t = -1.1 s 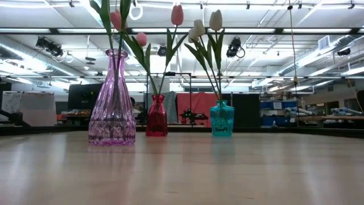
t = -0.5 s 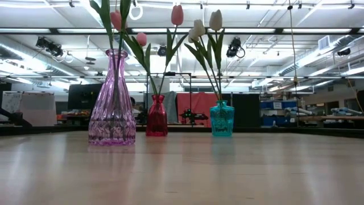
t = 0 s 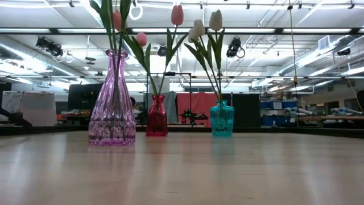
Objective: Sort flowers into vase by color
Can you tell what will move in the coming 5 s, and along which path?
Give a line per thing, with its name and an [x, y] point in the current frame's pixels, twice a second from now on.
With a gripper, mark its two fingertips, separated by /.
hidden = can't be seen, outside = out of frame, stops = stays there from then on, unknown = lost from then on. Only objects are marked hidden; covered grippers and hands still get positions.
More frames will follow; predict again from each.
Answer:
purple glass vase: [113, 100] [113, 100] [114, 99] [118, 99] stops
tulip with long green stem and broad leaves: [113, 27] [116, 40] [117, 50] [121, 58] stops
tulip with green leaves: [112, 57] [112, 57] [113, 57] [119, 56] stops
robot's left gripper: outside outside outside [122, 2]/outside outside outside outside outside [80, 3]/outside [89, 28]/[83, 17] [87, 31]/[80, 20]
robot's right gripper: outside outside outside outside outside outside outside outside [251, 12]/[251, 20] [256, 22]/[256, 29] [258, 21]/[258, 29]

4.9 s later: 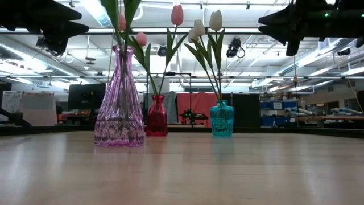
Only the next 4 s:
robot's left gripper: [88, 29]/[81, 17] [80, 16]/[66, 1] [89, 28]/[80, 17] [84, 49]/[75, 39] [80, 51]/[70, 42] stops
robot's right gripper: [258, 21]/[258, 29] outside/[269, 0] [273, 22]/[269, 29] [285, 15]/[277, 24] [284, 24]/[276, 31] stops

